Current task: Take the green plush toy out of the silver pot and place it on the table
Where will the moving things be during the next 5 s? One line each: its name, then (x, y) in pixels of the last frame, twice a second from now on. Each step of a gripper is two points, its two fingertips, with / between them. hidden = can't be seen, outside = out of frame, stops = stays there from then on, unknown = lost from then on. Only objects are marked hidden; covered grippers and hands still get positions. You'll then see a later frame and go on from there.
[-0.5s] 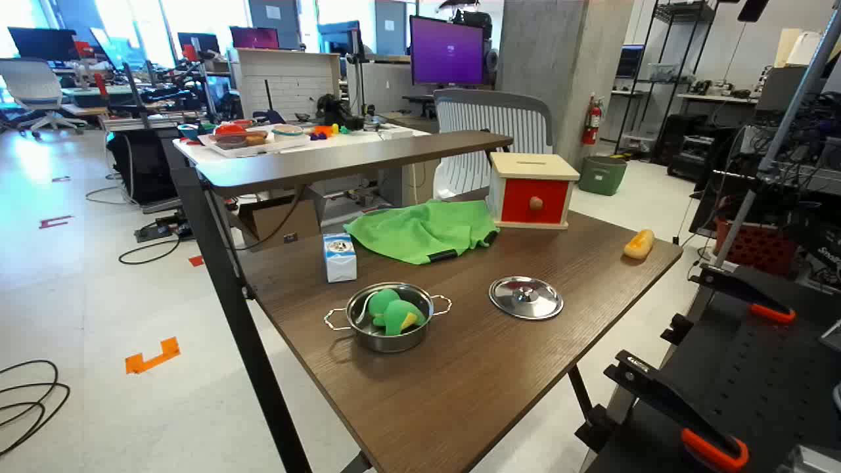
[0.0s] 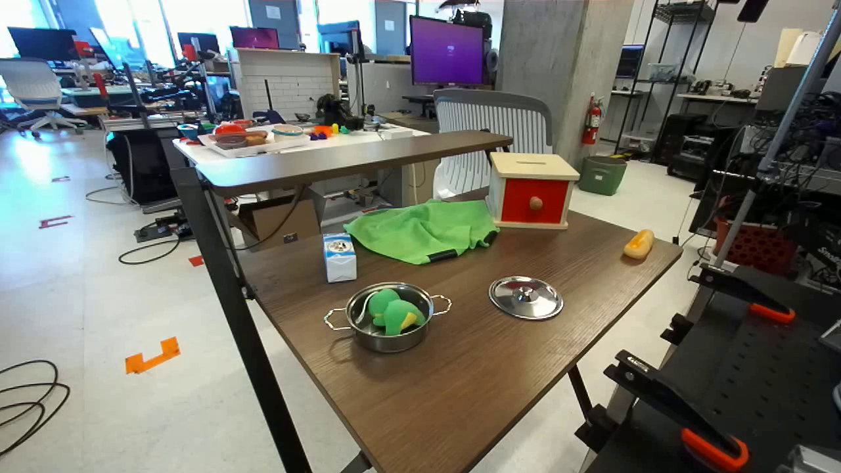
gripper: (749, 20)/(731, 4) (695, 43)/(689, 28) (623, 72)/(630, 62) (557, 94)/(564, 91) (531, 148)/(535, 170) (504, 211)/(491, 255) (453, 243)/(419, 286) (418, 260)/(371, 304) (421, 259)/(373, 300) (423, 274)/(376, 317) (413, 297)/(379, 329)

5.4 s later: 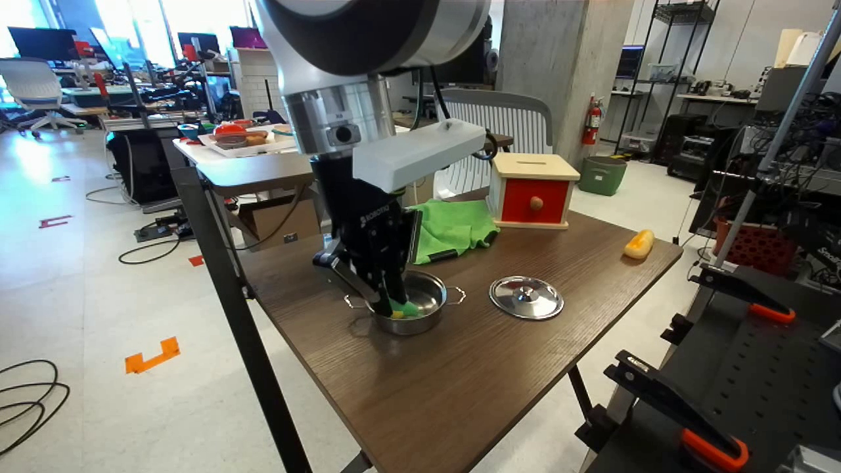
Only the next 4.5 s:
green plush toy: (394, 305) (386, 310) (377, 315) (383, 310) (383, 305) (387, 257) (443, 247) (479, 271) (489, 291) (488, 292)
silver pot: (406, 302) (395, 308) (384, 315) (388, 310) stops
gripper: (398, 301)/(386, 313) (400, 311)/(399, 312) (414, 296)/(390, 319) (404, 310)/(402, 312) (402, 306)/(401, 307) (403, 243)/(403, 244) (460, 239)/(459, 239) (499, 267)/(498, 267) (509, 289)/(508, 291) (518, 265)/(500, 286)

